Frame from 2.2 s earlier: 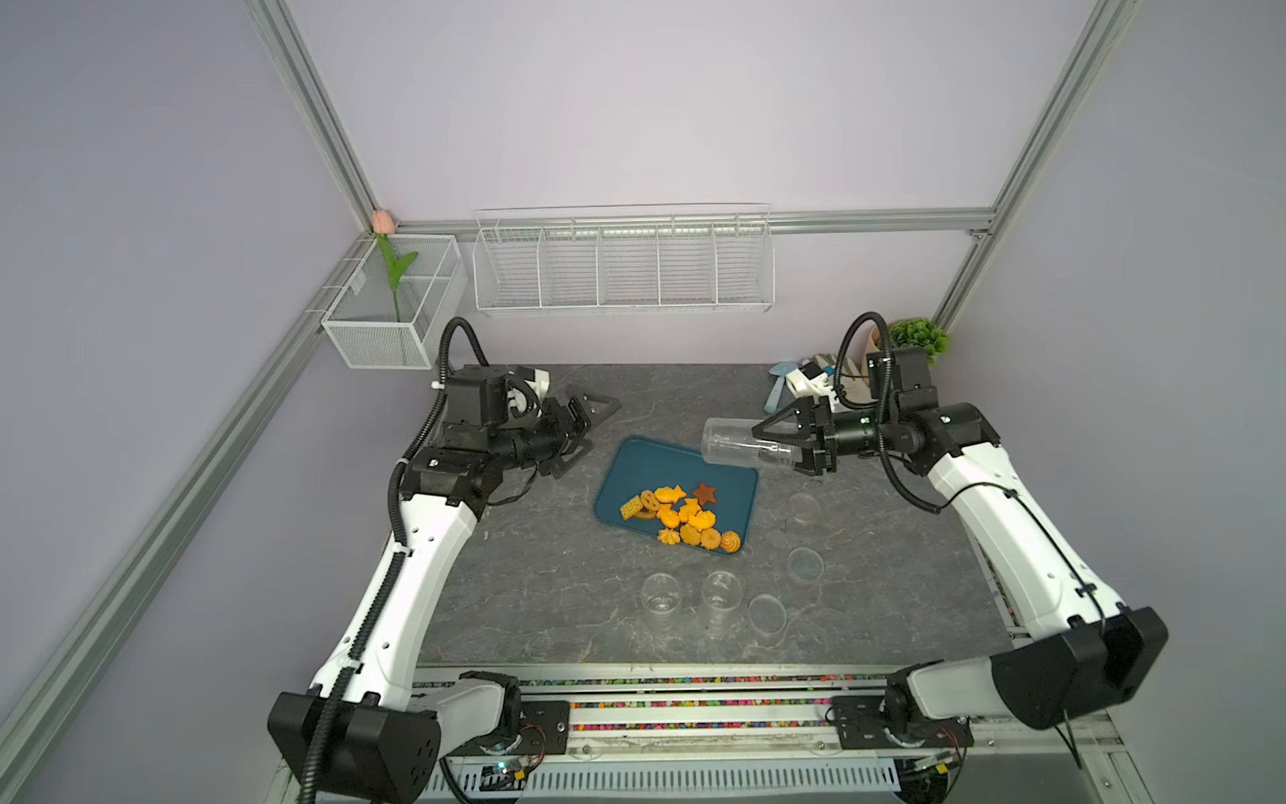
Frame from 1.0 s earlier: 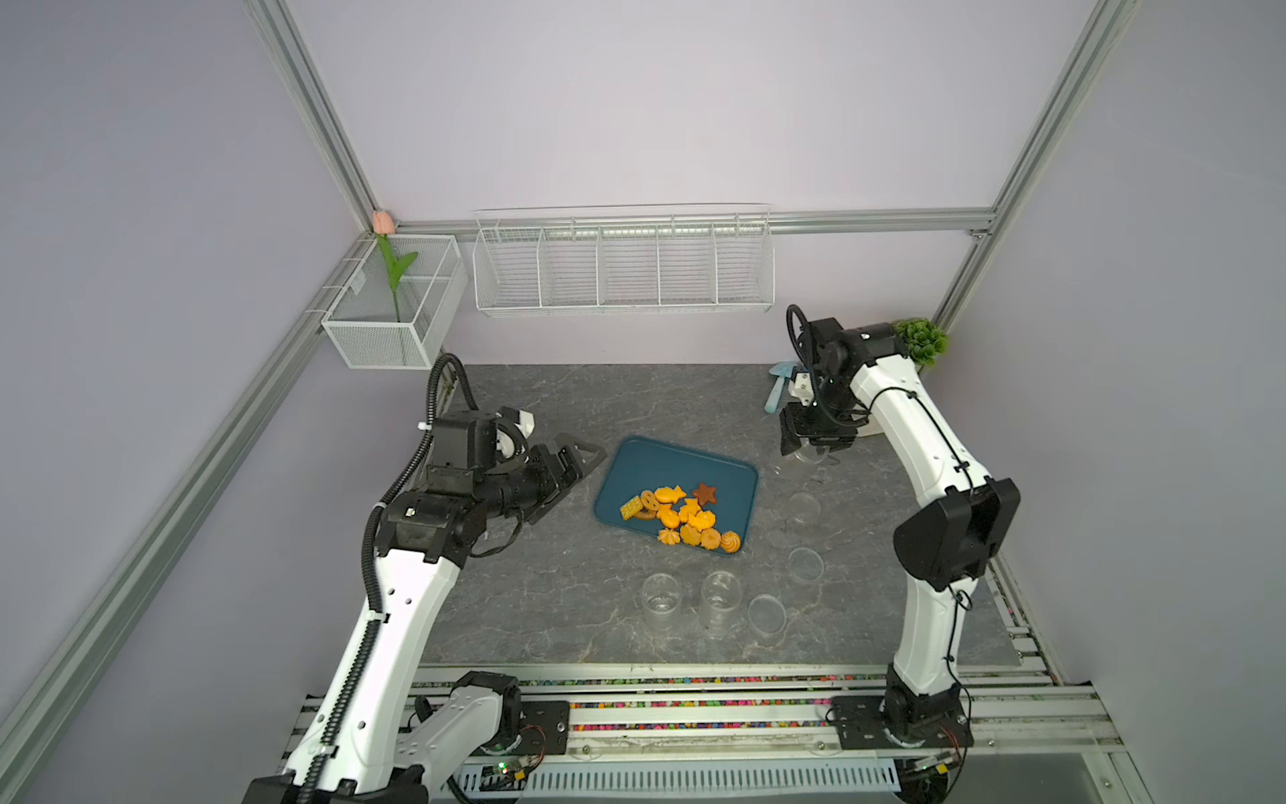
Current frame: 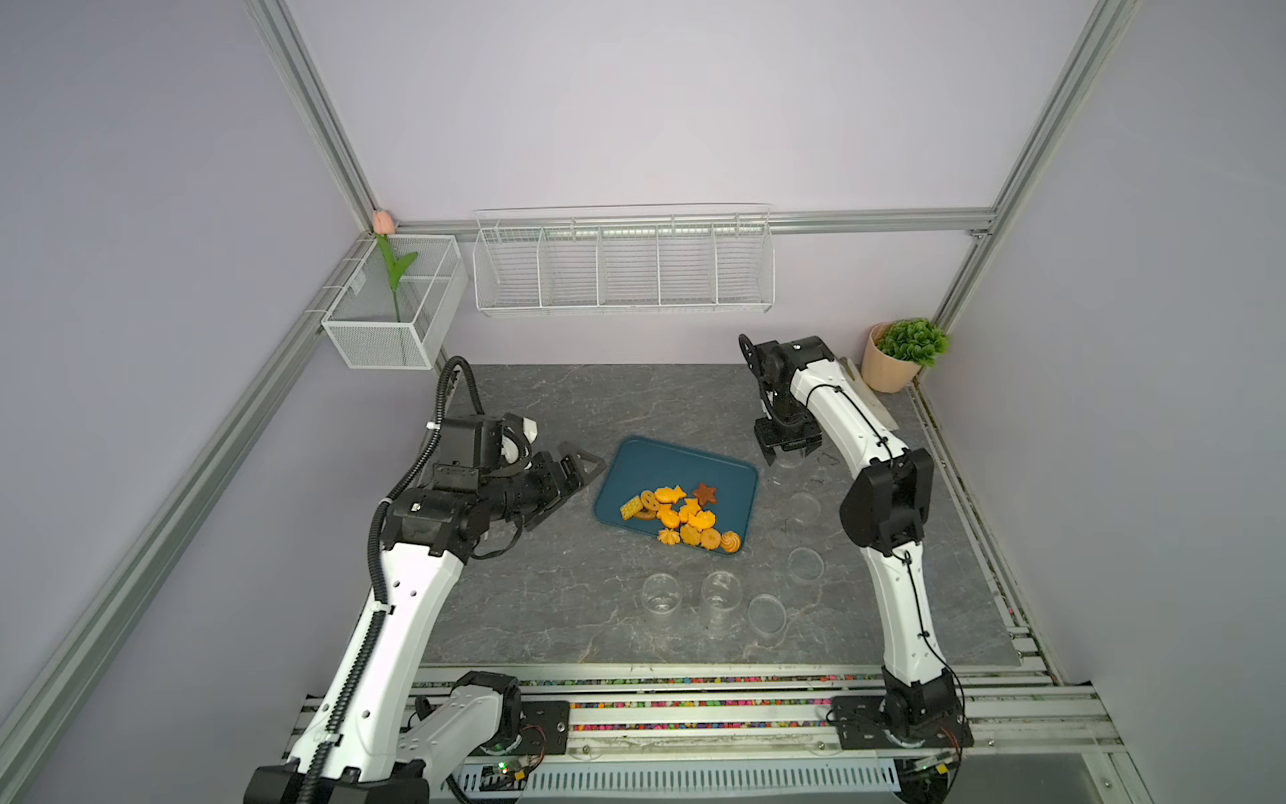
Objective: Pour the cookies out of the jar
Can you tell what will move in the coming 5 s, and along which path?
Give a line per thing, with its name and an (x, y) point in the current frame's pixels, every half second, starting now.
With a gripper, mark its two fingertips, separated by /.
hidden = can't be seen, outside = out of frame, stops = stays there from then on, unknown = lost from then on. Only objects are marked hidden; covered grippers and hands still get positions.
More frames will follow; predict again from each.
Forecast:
robot's left gripper: (565, 496)/(603, 464) (565, 496)/(604, 464) (566, 497)/(605, 464) (566, 499)/(605, 466) (566, 499)/(605, 466) (565, 498)/(604, 466) (557, 498)/(598, 467) (554, 494)/(596, 462) (511, 481)/(561, 451) (441, 512)/(496, 483) (419, 525)/(478, 494)
robot's right gripper: (772, 462)/(802, 455) (771, 478)/(800, 471) (767, 482)/(796, 476) (758, 489)/(799, 481) (760, 482)/(801, 474) (767, 447)/(811, 439) (808, 377)/(857, 381) (847, 371)/(896, 381) (870, 382)/(920, 390) (891, 395)/(946, 404) (870, 445)/(923, 447)

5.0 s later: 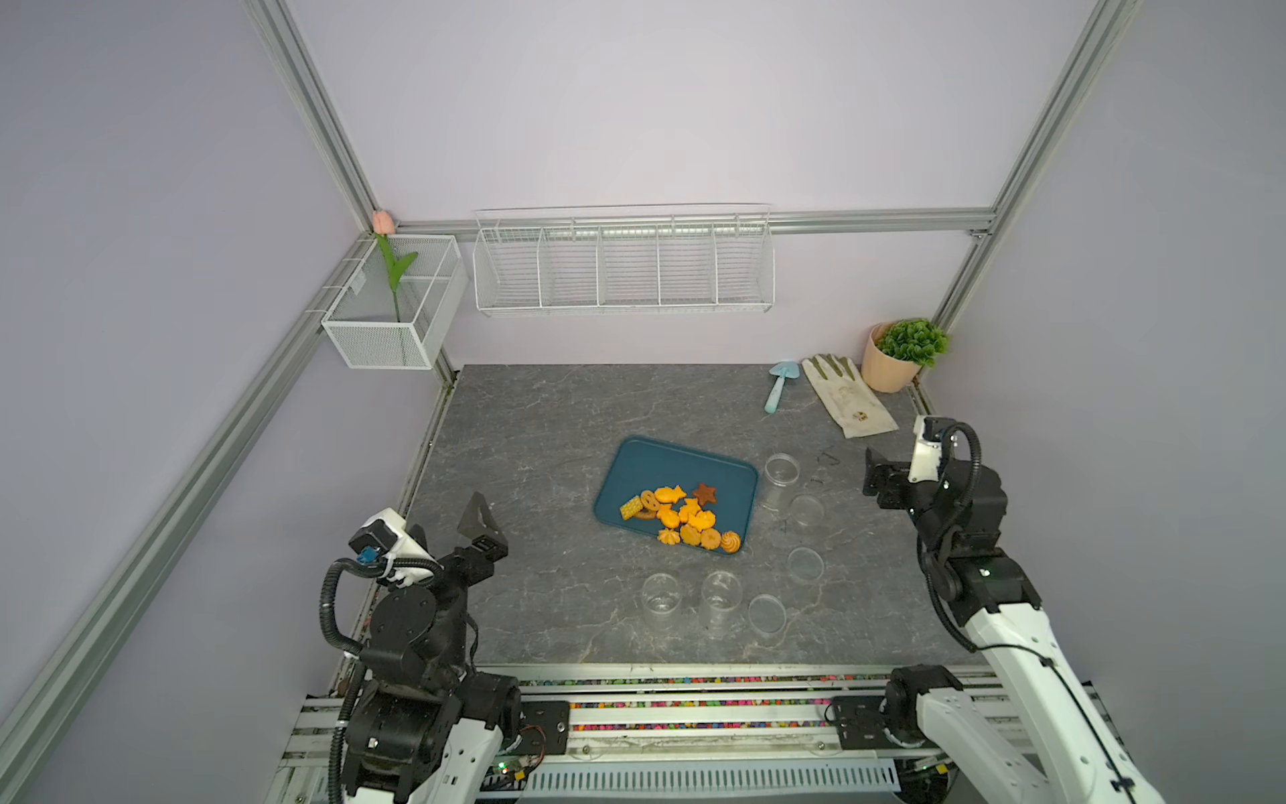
robot's left gripper: (419, 525)/(478, 495) (422, 532)/(484, 504) (424, 534)/(488, 506) (447, 516)/(506, 490) (451, 514)/(506, 485) (446, 510)/(499, 483) (452, 498)/(504, 475) (465, 490)/(516, 472) (479, 480)/(531, 468) stops
robot's right gripper: (868, 449)/(921, 452) (861, 468)/(909, 473) (849, 467)/(894, 471) (846, 466)/(889, 469) (844, 469)/(887, 473) (842, 470)/(885, 473) (840, 470)/(883, 472) (839, 469)/(882, 471) (836, 474)/(879, 475) (829, 485)/(872, 482) (844, 482)/(889, 485)

